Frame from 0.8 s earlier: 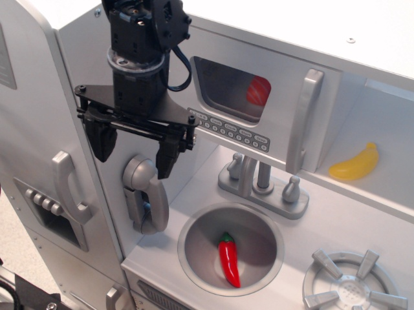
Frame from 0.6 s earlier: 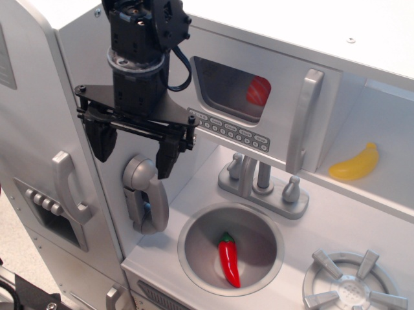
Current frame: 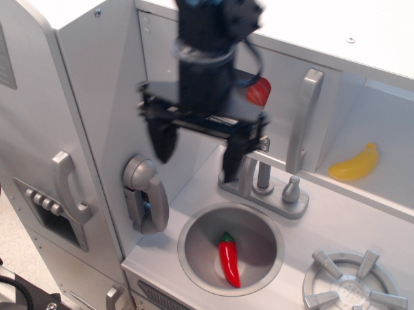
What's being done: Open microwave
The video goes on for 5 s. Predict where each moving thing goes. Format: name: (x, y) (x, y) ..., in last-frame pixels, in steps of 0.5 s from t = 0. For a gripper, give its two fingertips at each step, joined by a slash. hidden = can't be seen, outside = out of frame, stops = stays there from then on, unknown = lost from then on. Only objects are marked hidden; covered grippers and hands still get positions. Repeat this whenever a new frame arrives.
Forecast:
gray microwave door: (237, 92) (237, 92) (237, 92) (237, 92) (234, 96) (226, 105) (217, 114) (214, 118) (214, 118) (177, 126) (115, 139)
black robot gripper: (164, 163)/(228, 182) (228, 139)/(294, 155) (266, 123)/(328, 137) (282, 123)/(319, 133) (281, 136)/(303, 142) (271, 167)/(318, 177) (262, 198)/(332, 213) (283, 172)/(361, 186) (325, 108)/(401, 119) (234, 119)/(296, 135) (148, 143)/(201, 165)

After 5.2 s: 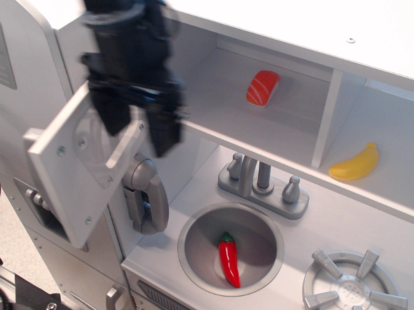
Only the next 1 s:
gray microwave door: (94, 136) (80, 126) (78, 124)
black robot gripper: (114, 135)/(162, 156) (89, 109)/(140, 122) (130, 98)/(188, 111)

